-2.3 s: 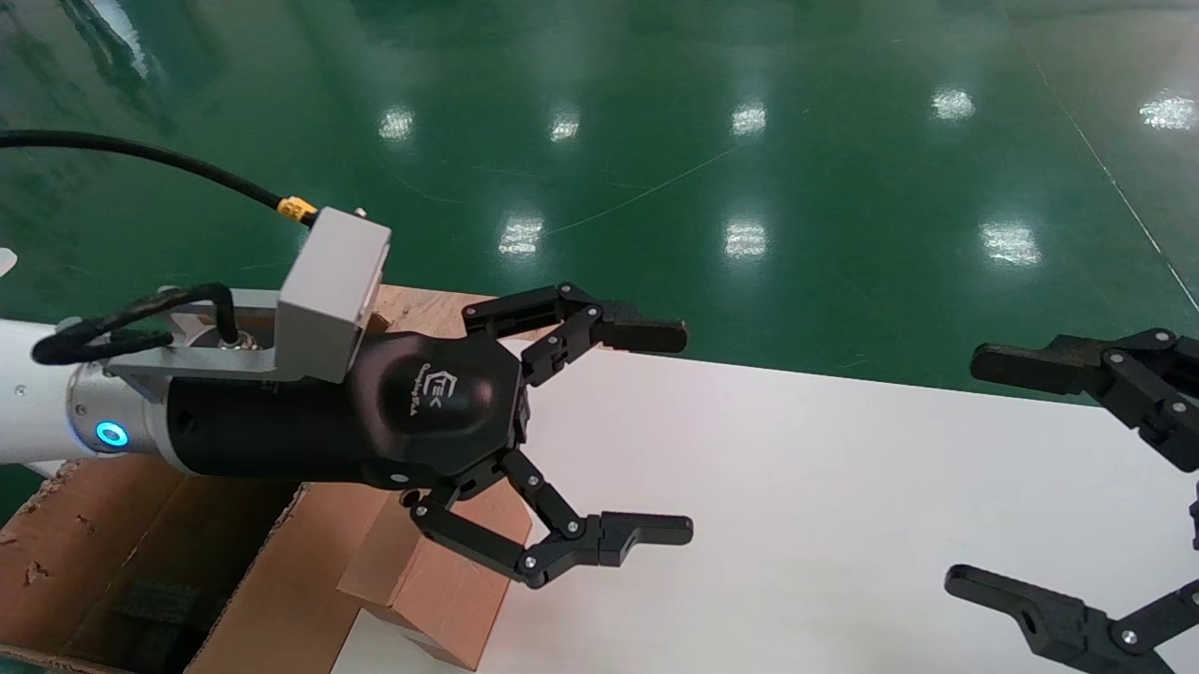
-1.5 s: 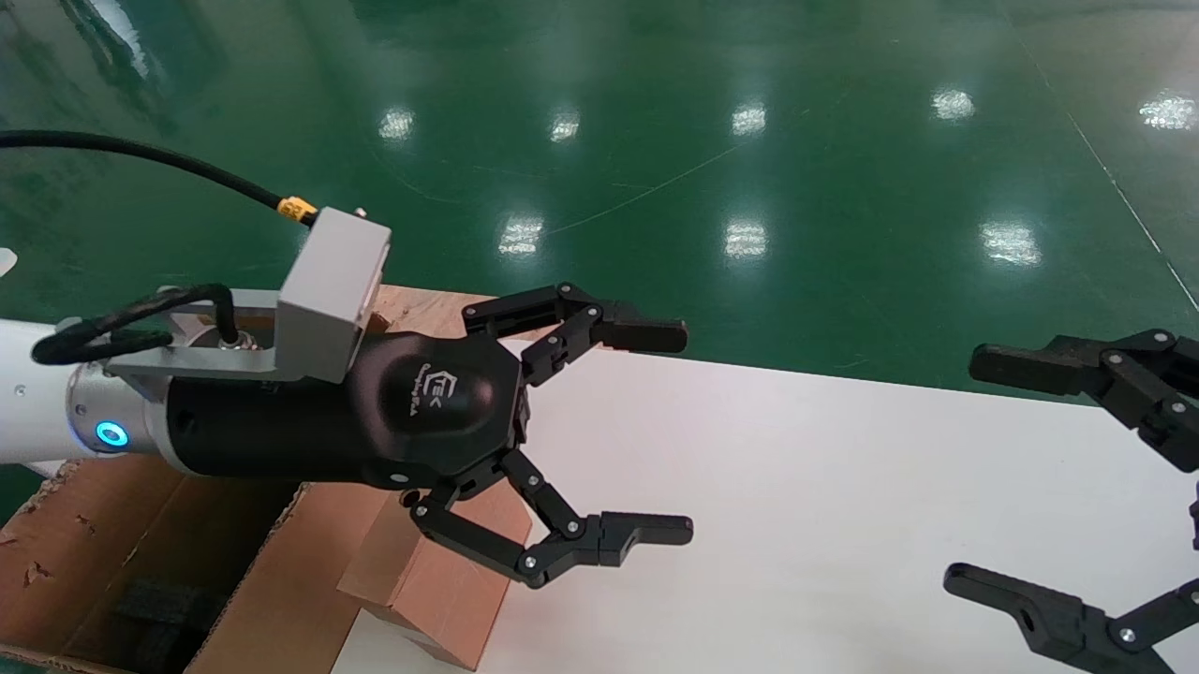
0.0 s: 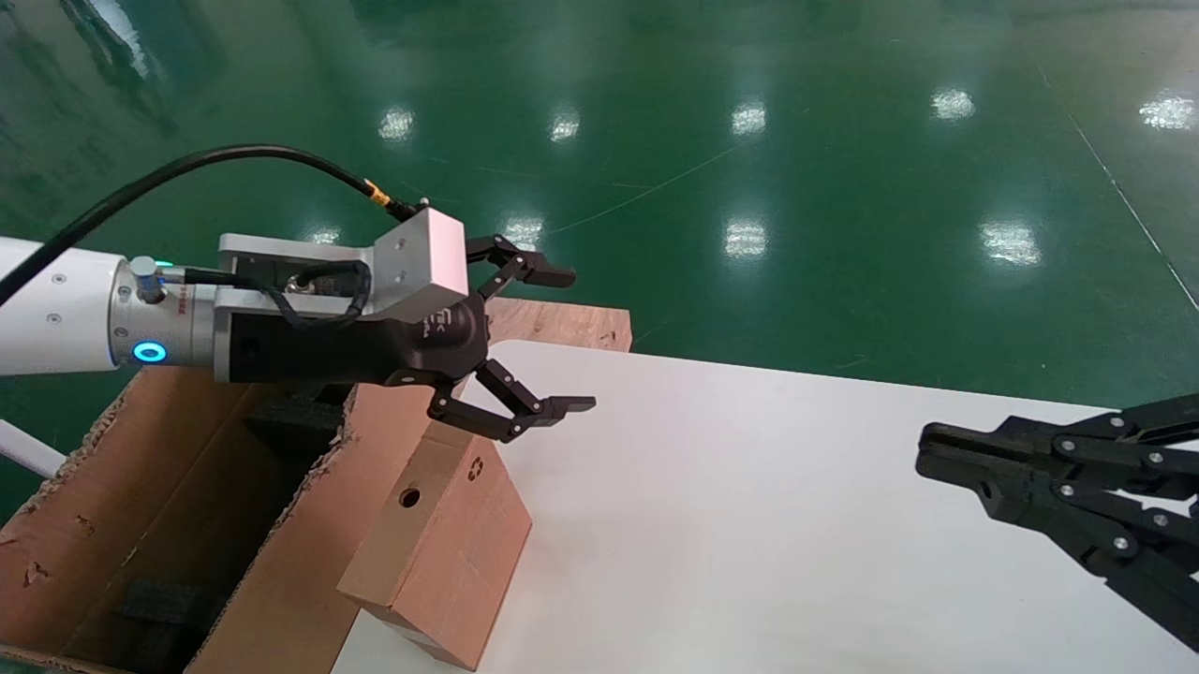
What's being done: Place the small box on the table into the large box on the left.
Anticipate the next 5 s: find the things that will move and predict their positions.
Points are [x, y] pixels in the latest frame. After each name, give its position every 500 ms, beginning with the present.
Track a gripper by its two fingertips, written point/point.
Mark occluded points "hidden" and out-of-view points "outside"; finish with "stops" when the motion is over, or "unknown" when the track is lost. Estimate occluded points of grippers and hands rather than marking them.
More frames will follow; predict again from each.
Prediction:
left gripper: [573, 279]/[594, 403] [568, 273]/[598, 380] [513, 318]/[543, 412] [513, 334]/[544, 401] [513, 351]/[545, 390] [472, 385]/[510, 412] [426, 439]/[475, 480] [405, 474]/[462, 522] [406, 487]/[466, 533] [409, 497]/[466, 538] [418, 501]/[456, 527]

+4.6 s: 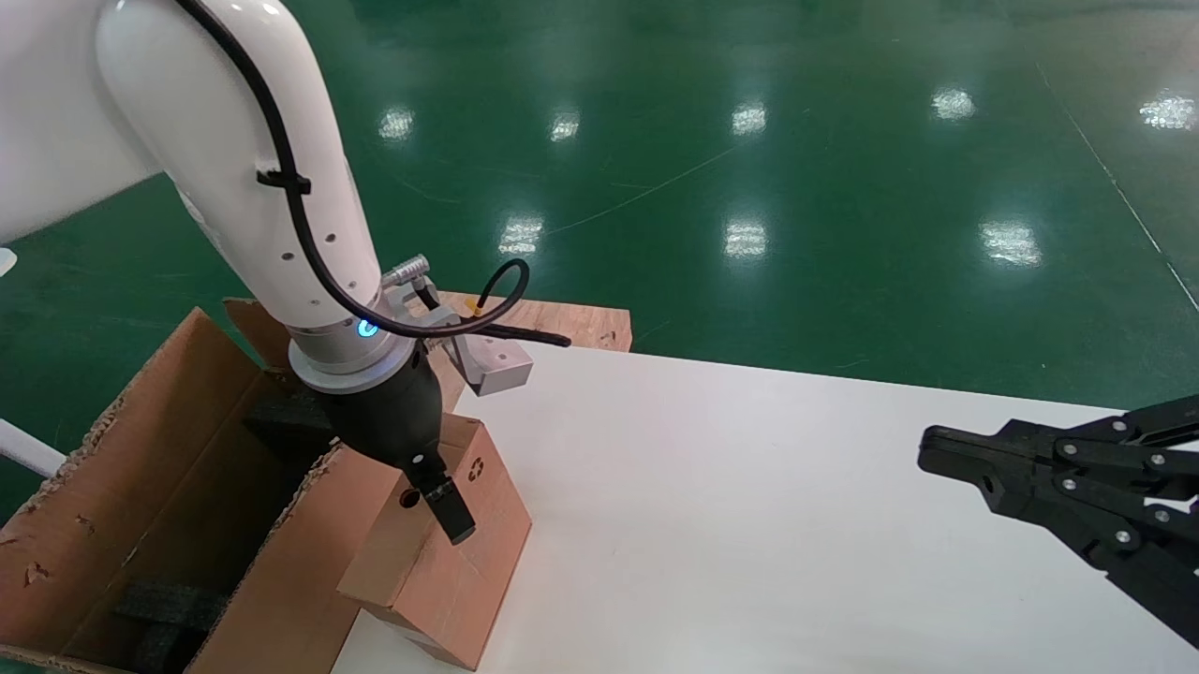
small brown cardboard box: [438, 541] [433, 543] [433, 541] [421, 215] [195, 127] [165, 320] [154, 369] [135, 410] [121, 443] [116, 463] [121, 469]
left gripper: [410, 498]/[465, 537] [420, 502]/[453, 524] [427, 502]/[465, 524] [400, 190]/[433, 203] [180, 84]/[208, 94] [169, 268]/[197, 281] [167, 320]/[197, 333] [152, 358]/[182, 372] [143, 386]/[173, 402] [143, 405]/[172, 422] [149, 413]/[177, 428]

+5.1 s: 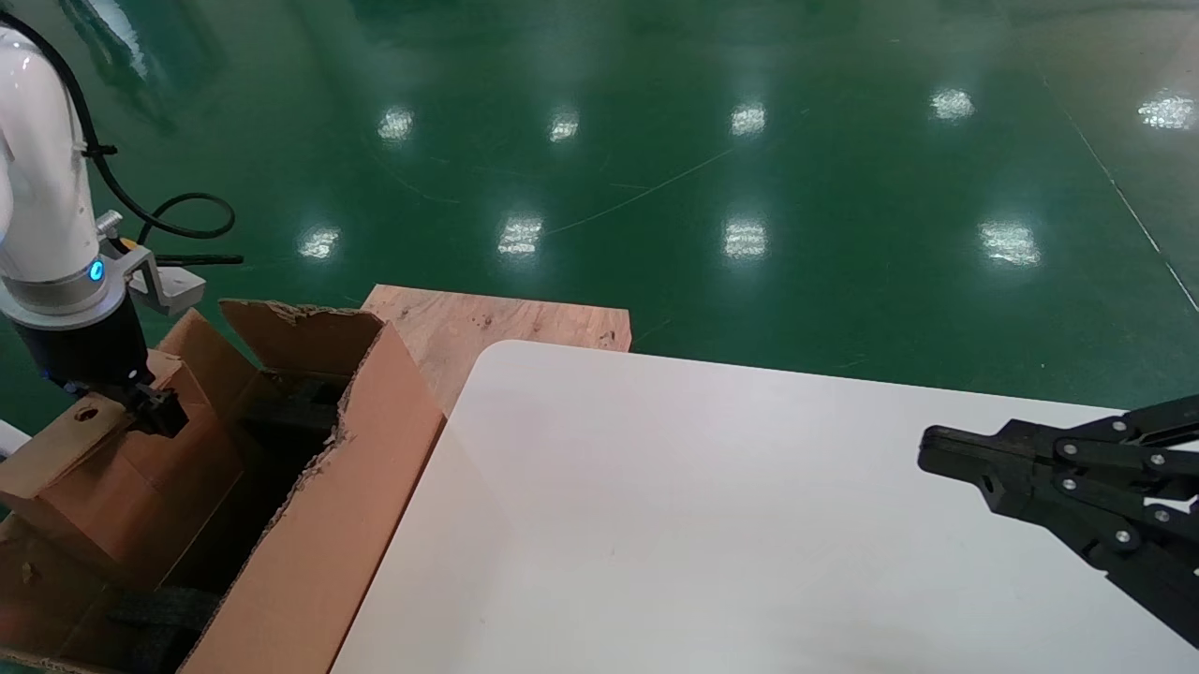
small brown cardboard box: [122, 470] [202, 451] [163, 464] [139, 462] [131, 485] [133, 489] [159, 501] [249, 537] stops
left gripper: [150, 414]/[178, 429] [210, 391]/[242, 406] [184, 406]/[214, 421] [159, 408]/[189, 423] [154, 436]/[182, 451] [156, 442]/[184, 457] [145, 441]/[181, 461] [120, 421]/[181, 450] [209, 360]/[276, 392] [400, 301]/[463, 348] [478, 337]/[528, 402]
right gripper: [924, 440]/[920, 459] [924, 440]/[920, 459] [924, 440]/[920, 459] [924, 440]/[920, 459] [924, 440]/[920, 459] [924, 440]/[920, 459] [924, 437]/[919, 462] [929, 418]/[917, 484] [947, 383]/[926, 532] [967, 365]/[941, 566] [970, 364]/[944, 570]

